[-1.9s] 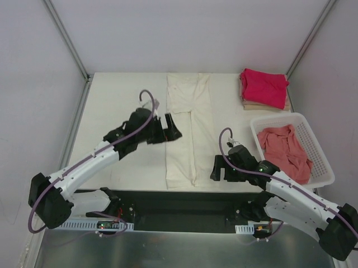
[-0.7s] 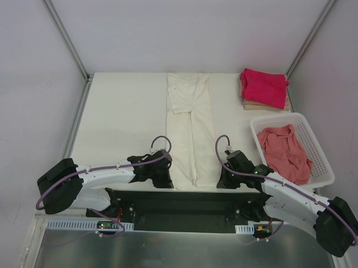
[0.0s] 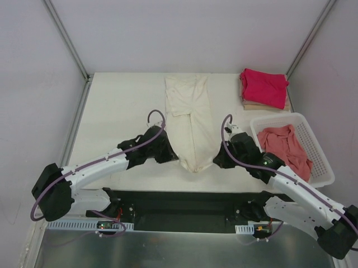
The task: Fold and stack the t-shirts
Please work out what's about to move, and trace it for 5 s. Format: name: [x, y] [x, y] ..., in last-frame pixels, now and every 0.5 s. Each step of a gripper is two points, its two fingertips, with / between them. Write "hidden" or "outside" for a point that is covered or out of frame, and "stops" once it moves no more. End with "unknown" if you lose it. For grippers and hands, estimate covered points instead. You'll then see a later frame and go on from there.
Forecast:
cream t-shirt: [190, 123] [190, 116] [190, 113] [190, 113] [190, 113] [190, 113] [190, 112] [187, 119] [185, 138] [186, 132] [187, 131]
robot's left gripper: [178, 158]/[178, 158] [176, 129]/[176, 129] [172, 119]/[172, 119] [168, 118]/[174, 115] [159, 132]/[175, 125] [161, 152]/[170, 147] [170, 146]/[171, 146] [169, 153]/[169, 153] [169, 165]/[169, 165] [164, 144]/[164, 144] [158, 118]/[158, 118]
robot's right gripper: [214, 161]/[214, 161] [214, 127]/[214, 127] [210, 116]/[210, 116] [208, 115]/[213, 115] [207, 123]/[224, 125] [210, 144]/[225, 148] [213, 146]/[216, 147] [214, 149]/[214, 149] [218, 163]/[218, 163] [219, 142]/[219, 142] [215, 115]/[215, 115]

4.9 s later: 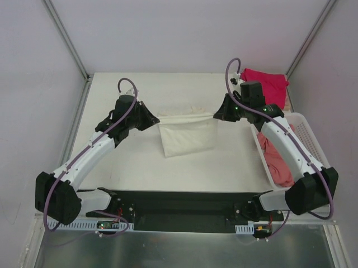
cream t-shirt: [187, 132] [187, 128] [186, 127] [186, 127] [186, 127] [186, 126] [186, 126] [186, 126] [184, 126] [200, 116] [226, 87]
robot's left gripper: [158, 120]/[158, 120] [159, 110]/[159, 110] [153, 112]/[161, 106] [155, 105]/[169, 97] [161, 117]/[174, 108] [161, 115]/[174, 106] [137, 115]/[154, 109] [132, 142]/[148, 134] [129, 146]/[145, 137] [121, 146]/[137, 137] [114, 148]/[131, 138]
robot's right gripper: [215, 116]/[215, 116] [211, 105]/[211, 105] [203, 104]/[209, 106] [201, 104]/[214, 108] [192, 117]/[203, 123] [194, 117]/[207, 120] [201, 109]/[217, 107] [201, 121]/[215, 119] [202, 122]/[203, 122] [216, 103]/[216, 103] [235, 72]/[235, 72]

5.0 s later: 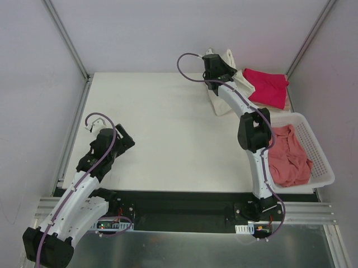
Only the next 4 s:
cream t-shirt: [228, 84] [242, 73] [248, 65] [259, 62] [264, 76] [267, 83] stops
robot's left gripper: [114, 148]/[131, 138] [113, 148]/[130, 138] [112, 148]/[129, 136] [112, 148]/[129, 137] [114, 148]/[130, 137] [117, 146]/[133, 135] [119, 143]/[135, 132] [125, 151]/[140, 142] [127, 159]/[142, 149]
robot's right gripper: [236, 71]/[236, 71] [250, 60]/[250, 60] [254, 52]/[254, 52] [265, 44]/[266, 44] [275, 64]/[275, 64] [274, 71]/[293, 70] [263, 73]/[283, 75] [234, 122]/[253, 123] [221, 153]/[237, 152]

